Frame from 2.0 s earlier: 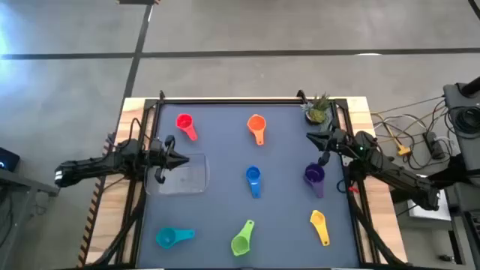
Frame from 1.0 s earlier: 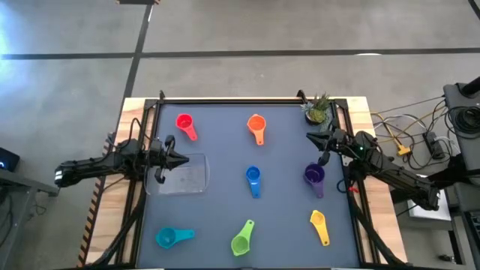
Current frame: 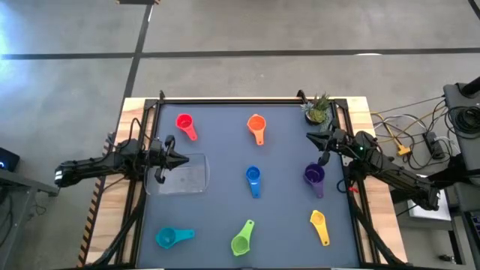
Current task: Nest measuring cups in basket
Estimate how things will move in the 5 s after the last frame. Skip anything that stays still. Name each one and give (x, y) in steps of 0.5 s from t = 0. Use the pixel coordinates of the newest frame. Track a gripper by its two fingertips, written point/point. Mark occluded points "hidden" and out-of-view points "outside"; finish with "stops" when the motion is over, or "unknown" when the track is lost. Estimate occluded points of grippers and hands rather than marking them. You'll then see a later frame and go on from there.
orange measuring cup: (257, 128) (257, 128) (257, 128) (257, 128) (257, 128) (257, 128) (257, 128) (257, 128) (261, 130) (277, 139) (305, 154)
robot's right gripper: (305, 137)/(306, 136) (305, 137)/(306, 136) (305, 137)/(306, 136) (309, 129)/(309, 128) (295, 125)/(296, 125) (271, 128)/(273, 124) (261, 124)/(266, 119) (257, 124)/(262, 119) (262, 120)/(262, 120) (280, 129)/(280, 129) (311, 145)/(311, 145)

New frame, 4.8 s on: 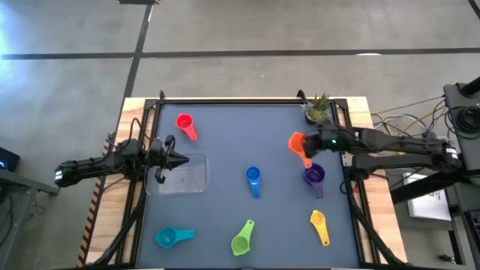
orange measuring cup: (300, 149) (314, 165) (317, 170) (318, 173) (319, 175) (319, 175) (318, 175) (306, 169) (290, 158) (272, 146) (265, 140)
purple measuring cup: (315, 178) (315, 178) (315, 178) (315, 178) (315, 178) (315, 178) (314, 178) (303, 172) (287, 161) (269, 149) (263, 144)
robot's right gripper: (306, 139)/(306, 139) (321, 156)/(321, 156) (322, 162)/(322, 162) (322, 165)/(322, 164) (319, 167)/(324, 162) (316, 169)/(323, 162) (319, 168)/(321, 165) (307, 161)/(307, 161) (285, 146)/(285, 146) (270, 134)/(270, 134) (264, 128)/(266, 124)

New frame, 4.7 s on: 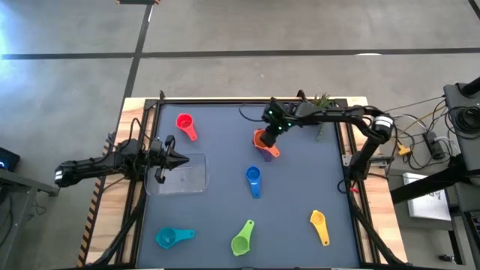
robot's left gripper: (189, 160)/(189, 160) (189, 160)/(189, 160) (189, 160)/(189, 160) (189, 159)/(189, 159) (183, 153)/(183, 153) (182, 126)/(182, 126) (185, 121)/(194, 128) (182, 121)/(191, 126) (181, 121)/(188, 129) (180, 130)/(185, 138) (182, 128)/(184, 131)
robot's right gripper: (266, 132)/(267, 131) (259, 126)/(261, 122) (264, 133)/(265, 129) (276, 143)/(276, 138) (280, 148)/(281, 143) stops

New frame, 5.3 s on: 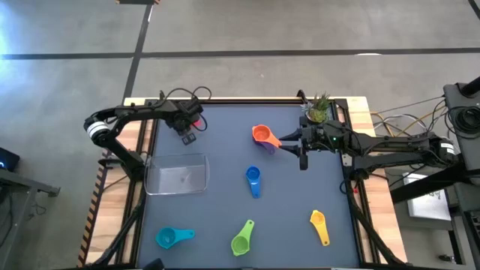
red measuring cup: (188, 118) (202, 114) (226, 117) (231, 121) (234, 123) (238, 125) (241, 128) stops
robot's left gripper: (183, 128)/(183, 129) (198, 123)/(198, 123) (223, 124)/(223, 124) (225, 129)/(225, 129) (228, 131)/(228, 131) (234, 132)/(234, 132) (235, 137)/(235, 137) stops
robot's right gripper: (279, 146)/(279, 140) (279, 147)/(279, 141) (277, 142)/(278, 137) (267, 135)/(269, 126) (260, 137)/(263, 125) (248, 138)/(253, 121) (242, 140)/(245, 124) (241, 138)/(245, 122) stops

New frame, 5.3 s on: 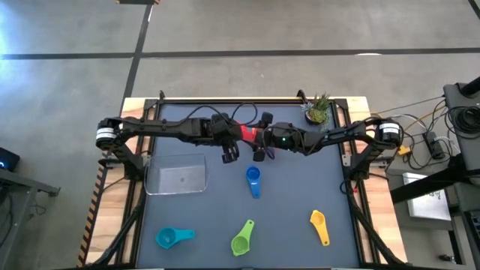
red measuring cup: (243, 131) (243, 132) (243, 133) (244, 134) (246, 137) (250, 136) (255, 136) (259, 134) stops
robot's left gripper: (237, 139)/(237, 139) (234, 140)/(234, 140) (238, 138)/(238, 138) (239, 141)/(239, 141) (237, 144)/(237, 144) (237, 146)/(237, 146) (236, 144)/(236, 147) (231, 136)/(233, 142) (231, 139)/(233, 145) stops
robot's right gripper: (242, 139)/(245, 127) (245, 141)/(247, 130) (260, 141)/(262, 130) (258, 151)/(257, 141) (251, 149)/(250, 141) (250, 142)/(250, 140) (256, 137)/(256, 137) (271, 130)/(271, 130) (274, 128)/(274, 128) (270, 135)/(270, 133) (270, 147)/(271, 140)

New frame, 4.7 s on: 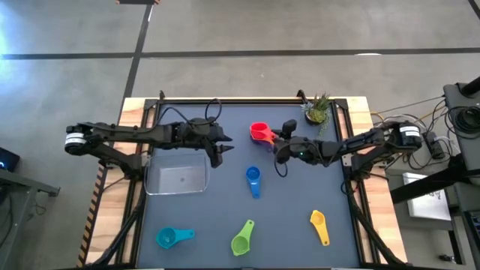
teal measuring cup: (174, 237) (174, 237) (174, 237) (174, 237) (174, 237) (174, 237) (174, 237) (174, 236) (184, 224) (198, 207) (216, 179)
robot's left gripper: (232, 141)/(234, 147) (231, 144)/(232, 150) (214, 168)/(215, 174) (202, 198)/(202, 203) (183, 224)/(184, 232) (173, 230)/(175, 238) (168, 228)/(170, 236) (168, 225)/(170, 232) (172, 226)/(172, 226) (191, 196)/(191, 196) (218, 155)/(218, 155)
robot's right gripper: (270, 137)/(271, 131) (267, 152)/(268, 144) (270, 149)/(270, 142) (275, 148)/(276, 141) (281, 145)/(282, 137) (288, 150)/(288, 142) (295, 154)/(294, 146) (295, 155)/(294, 147) (295, 155)/(293, 147) (288, 154)/(287, 146) (273, 154)/(272, 144)

